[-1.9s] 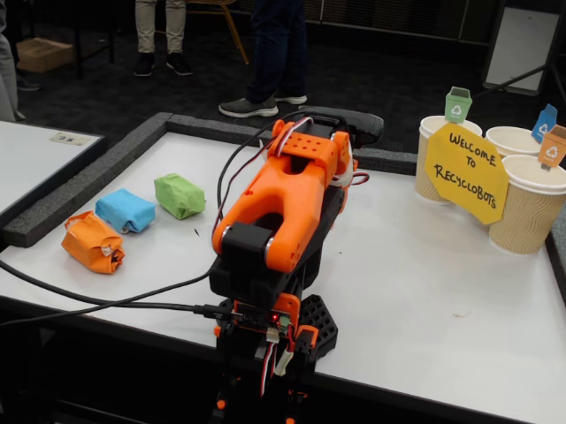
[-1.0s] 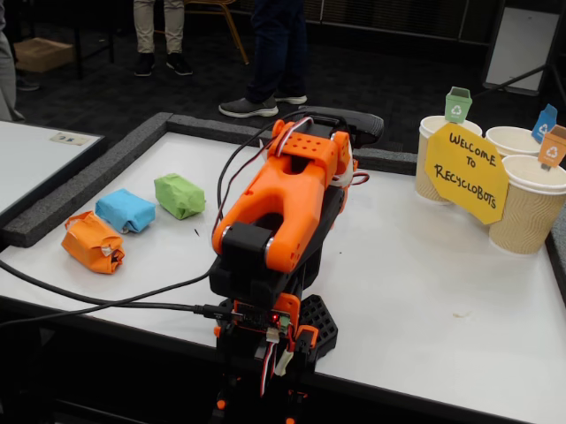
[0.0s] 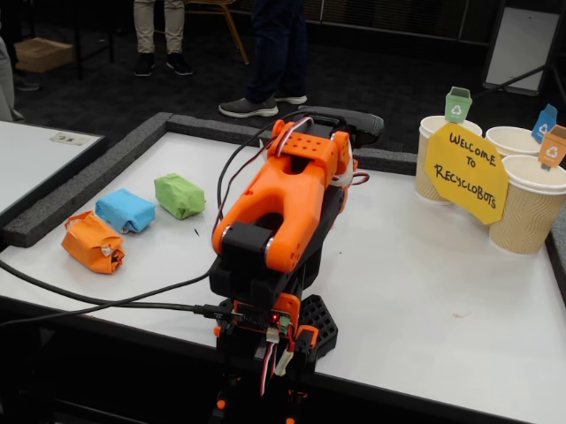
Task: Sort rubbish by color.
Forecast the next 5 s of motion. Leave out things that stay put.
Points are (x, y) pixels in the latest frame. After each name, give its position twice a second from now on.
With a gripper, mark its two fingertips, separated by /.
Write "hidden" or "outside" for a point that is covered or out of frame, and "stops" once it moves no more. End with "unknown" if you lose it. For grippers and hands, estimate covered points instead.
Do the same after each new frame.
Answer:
gripper: (329, 227)/(330, 226) (329, 227)/(330, 226) (329, 227)/(330, 226) (329, 226)/(329, 226) (323, 225)/(323, 225) (330, 173)/(330, 173) (330, 101)/(330, 101) (324, 51)/(324, 51) (299, 53)/(299, 53) (229, 97)/(229, 96) (198, 114)/(198, 114)

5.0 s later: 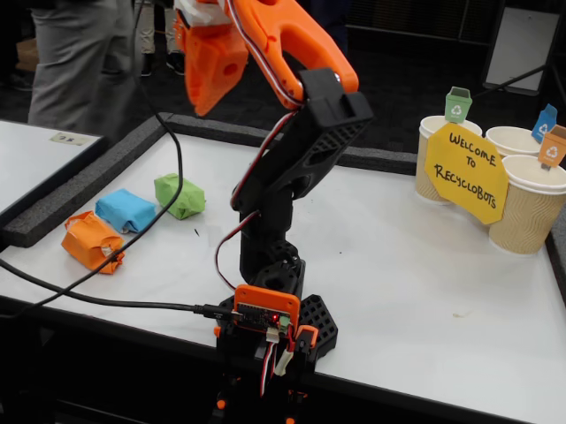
gripper: (198, 114)/(198, 114) (157, 138)/(157, 138) (150, 153)/(150, 153) (130, 163)/(130, 163) (162, 147)/(162, 147) (174, 147)/(176, 144) (181, 175)/(186, 169) (179, 180)/(186, 169) (170, 182)/(180, 172) (163, 188)/(174, 180) (159, 194)/(173, 184)

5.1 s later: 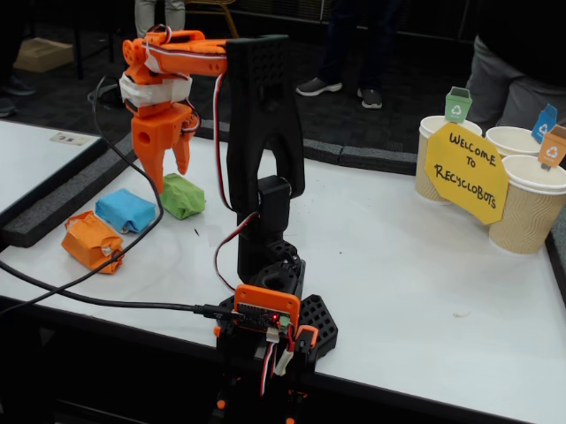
green crumpled paper: (180, 196) (177, 194) (174, 192) (170, 180) (162, 131) (163, 98) (180, 89) (210, 81) (293, 74) (355, 86) (392, 105)
gripper: (160, 197)/(173, 187) (159, 205)/(171, 197) (163, 210)/(166, 209) (159, 189)/(161, 188) (153, 148)/(154, 146) (152, 100)/(151, 97) (166, 77)/(165, 74) (189, 92)/(188, 89) (275, 89)/(275, 85) (343, 96)/(344, 92) (375, 116)/(376, 112)

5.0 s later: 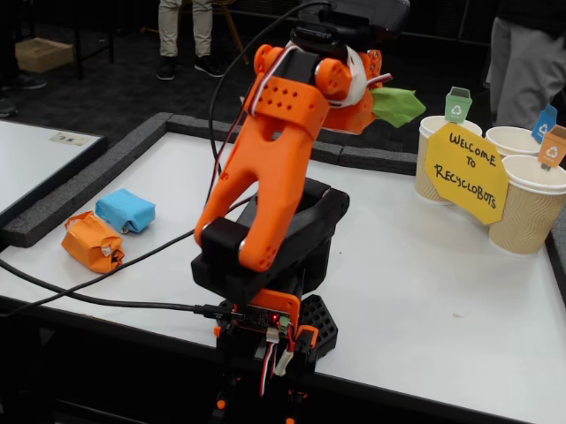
green crumpled paper: (392, 105) (414, 113) (424, 103) (446, 69) (453, 65) (453, 83) (457, 103) hidden hidden hidden hidden
gripper: (375, 116)/(376, 112) (400, 123)/(402, 119) (411, 114)/(412, 110) (419, 95)/(421, 91) (442, 85)/(443, 81) (445, 89)/(446, 86) (449, 111)/(452, 105) (453, 109)/(458, 98) (405, 88)/(405, 88) (362, 55)/(362, 55) (322, 100)/(322, 100)

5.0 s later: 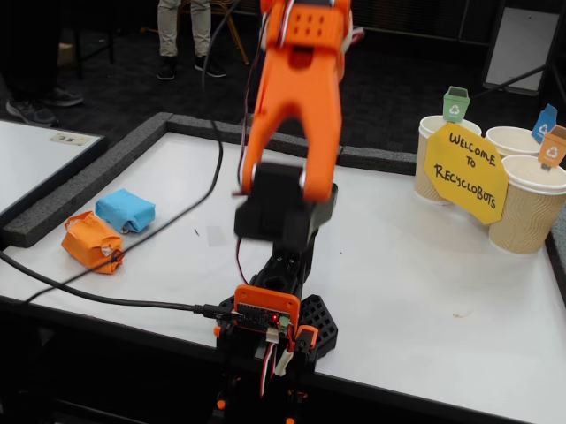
gripper: (322, 100)/(322, 100) (294, 116)/(294, 116) (229, 126)/(229, 126) (200, 164)/(200, 164) (123, 181)/(123, 181) (119, 184)/(109, 177) (111, 173)/(107, 166) (128, 200)/(126, 187) (112, 216)/(122, 197) (106, 206)/(118, 189) (113, 222)/(127, 206)

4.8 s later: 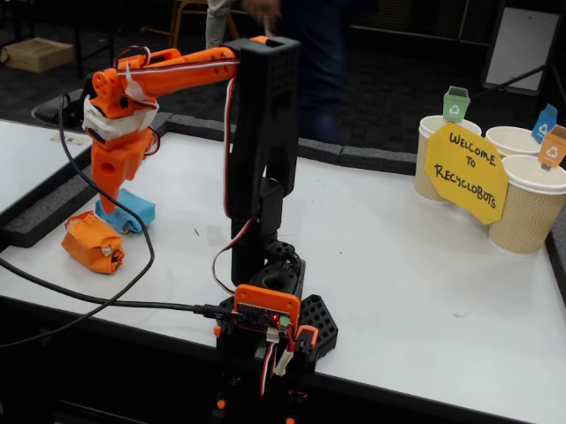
blue crumpled paper: (126, 211) (125, 212) (126, 206) (128, 188) (161, 172) (240, 157) (318, 142) (380, 141) (418, 161) (441, 153) (451, 117)
gripper: (110, 217)/(123, 201) (115, 227)/(127, 213) (115, 226)/(120, 220) (117, 225)/(120, 221) (139, 157)/(140, 152) (217, 96)/(217, 90) (321, 116)/(324, 110) (371, 149)/(374, 143) (410, 170)/(414, 165) (434, 158)/(438, 153) (435, 120)/(439, 115)

